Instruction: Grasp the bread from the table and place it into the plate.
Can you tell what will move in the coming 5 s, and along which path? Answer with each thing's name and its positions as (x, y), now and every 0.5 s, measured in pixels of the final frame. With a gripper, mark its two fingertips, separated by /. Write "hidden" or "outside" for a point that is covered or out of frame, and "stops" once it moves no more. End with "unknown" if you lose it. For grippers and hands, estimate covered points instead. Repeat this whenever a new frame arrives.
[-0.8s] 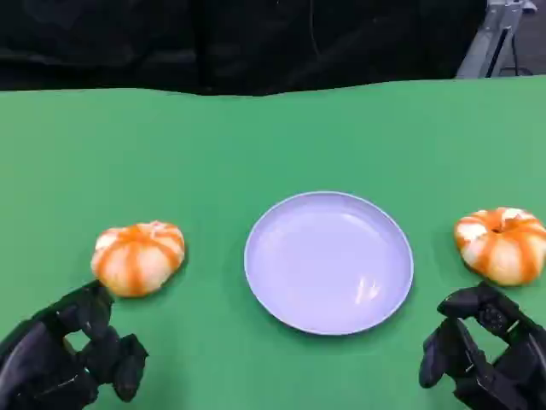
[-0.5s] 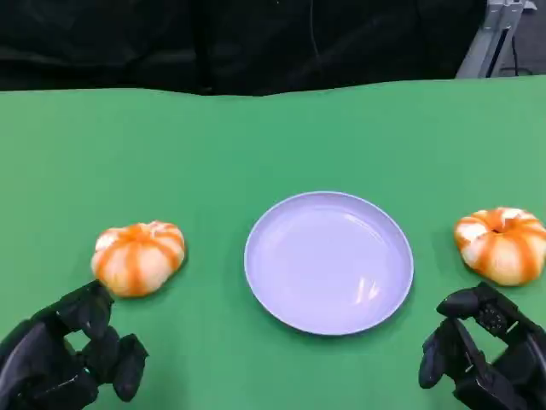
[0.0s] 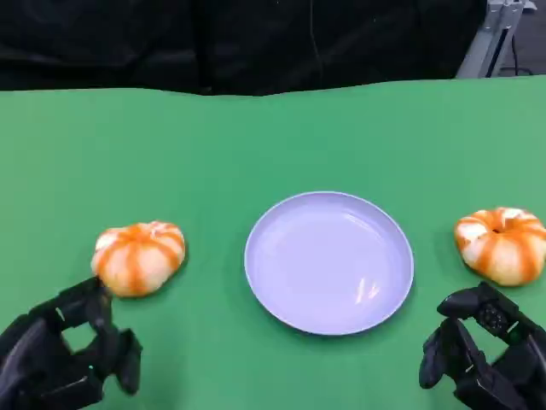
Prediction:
orange-striped bread roll: (138, 259) (138, 259) (138, 259) (138, 259) (138, 259) (142, 258) (151, 255) (171, 248) (231, 225) (291, 202) (311, 253)
left gripper: (131, 393)/(106, 337) (165, 340)/(171, 257) (166, 312)/(177, 227) (160, 287)/(176, 208) (147, 285)/(151, 216) (154, 285)/(159, 230) (159, 282)/(169, 234) (175, 275)/(189, 232) (233, 254)/(248, 210) (291, 232)/(306, 187) (311, 281)/(330, 243)

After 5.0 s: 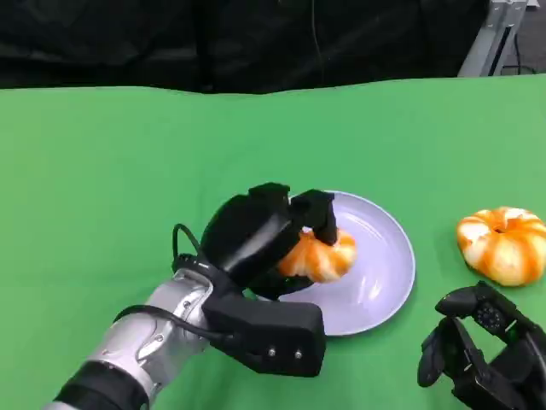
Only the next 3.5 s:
orange-striped bread roll: (311, 253) (312, 262) (294, 266) stops
left gripper: (311, 281)/(330, 243) (304, 300)/(335, 253) (280, 303)/(327, 210) (258, 290)/(309, 253) (204, 368)/(209, 325) (158, 406)/(124, 376) (136, 408)/(102, 376) (125, 408)/(96, 369)

